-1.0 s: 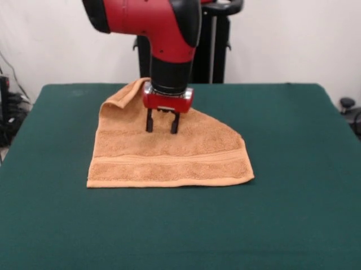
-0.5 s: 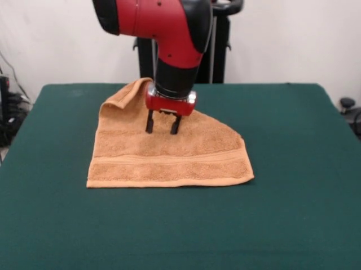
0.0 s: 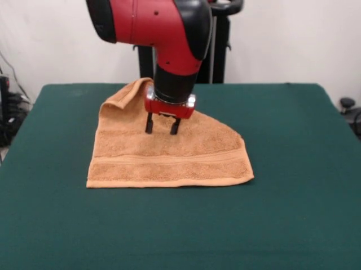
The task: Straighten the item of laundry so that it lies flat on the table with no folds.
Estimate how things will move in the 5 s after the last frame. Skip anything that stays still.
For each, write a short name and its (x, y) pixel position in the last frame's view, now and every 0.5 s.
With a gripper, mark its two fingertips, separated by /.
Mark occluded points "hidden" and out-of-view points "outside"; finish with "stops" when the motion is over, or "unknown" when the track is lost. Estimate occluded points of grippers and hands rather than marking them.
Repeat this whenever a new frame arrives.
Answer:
orange towel: (161, 143) (160, 144) (145, 150) (82, 176) (37, 196) (16, 202) (14, 202) (14, 202) (12, 202) (11, 202) (8, 200)
gripper: (169, 138)/(151, 134) (167, 138)/(150, 133) (158, 137)/(143, 127) (76, 172)/(58, 160) (32, 193)/(8, 185) (4, 203)/outside (4, 204)/outside (4, 204)/outside (3, 204)/outside outside outside

